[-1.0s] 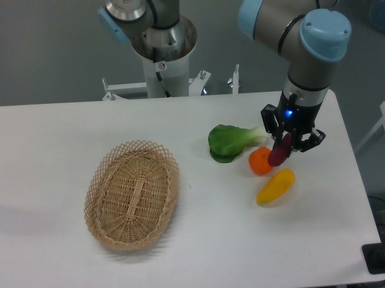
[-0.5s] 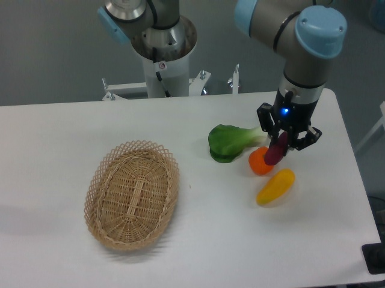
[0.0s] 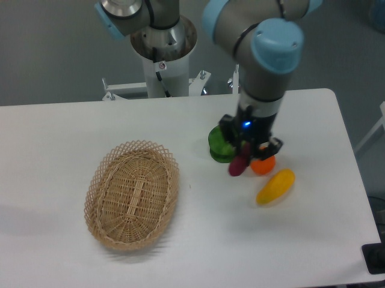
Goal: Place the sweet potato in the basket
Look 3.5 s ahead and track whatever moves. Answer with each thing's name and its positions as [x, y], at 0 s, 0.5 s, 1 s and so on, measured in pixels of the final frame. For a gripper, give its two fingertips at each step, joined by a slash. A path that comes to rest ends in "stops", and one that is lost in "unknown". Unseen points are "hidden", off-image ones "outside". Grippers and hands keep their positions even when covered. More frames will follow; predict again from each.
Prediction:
purple sweet potato: [242, 158] [191, 185] [158, 200] [138, 206] stops
gripper: [251, 162]/[239, 156] [197, 188]/[184, 185] [162, 211]/[150, 208] [144, 210]/[134, 206] [144, 211]/[127, 205] [150, 214]/[119, 204] [214, 209]/[177, 205] [262, 178]/[227, 163]

